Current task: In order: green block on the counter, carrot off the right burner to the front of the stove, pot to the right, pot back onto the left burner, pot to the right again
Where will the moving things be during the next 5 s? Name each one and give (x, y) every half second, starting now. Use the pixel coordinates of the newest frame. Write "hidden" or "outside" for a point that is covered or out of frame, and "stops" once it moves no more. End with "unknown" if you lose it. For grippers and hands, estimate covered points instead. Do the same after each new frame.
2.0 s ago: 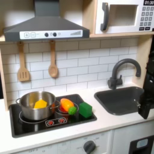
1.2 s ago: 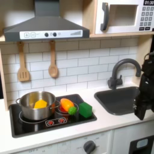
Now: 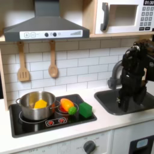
gripper: (131, 103) (122, 103) (110, 104) (99, 104) (93, 102) (93, 100) (92, 99) (90, 98) (90, 98) (90, 98) (88, 100)

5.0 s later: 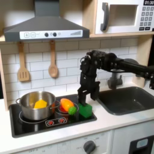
green block: (85, 110) (85, 110) (85, 110) (85, 110) (85, 110) (85, 110) (85, 110) (86, 109) (86, 107) (87, 106) (88, 106)
gripper: (88, 100) (86, 102) (86, 104) (86, 107) (87, 109) (87, 109) (86, 109) (87, 108) (88, 105) (87, 105) (89, 104)

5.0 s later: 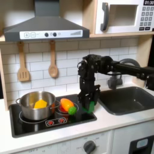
green block: (88, 106) (91, 105) (94, 105) (96, 105) (99, 106) (99, 106) stops
gripper: (89, 104) (91, 104) (95, 104) (99, 103) (100, 104) (99, 105) (99, 106) (99, 106) (99, 105) (100, 101) (98, 100)

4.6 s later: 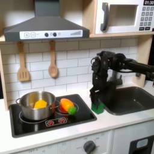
gripper: (100, 100) (97, 100) (93, 100) (89, 100) (83, 98) (77, 100) (73, 101) (71, 103) (67, 103) (69, 103) (70, 102)

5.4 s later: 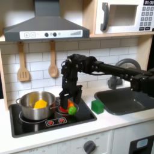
toy carrot: (68, 106) (68, 106) (68, 106) (68, 106) (69, 106) (70, 105) (74, 103) (78, 101) (83, 101) (84, 102) (83, 103)
gripper: (70, 103) (67, 103) (68, 103) (69, 105) (69, 106) (69, 106) (72, 104) (76, 100) (83, 101) (84, 101) (83, 103)

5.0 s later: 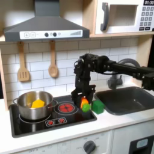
toy carrot: (83, 103) (82, 106) (80, 108) (80, 109) stops
gripper: (83, 103) (81, 105) (81, 108) (80, 108) (80, 109) (80, 109) (81, 103) (80, 101) (78, 97) (73, 97) (64, 98)

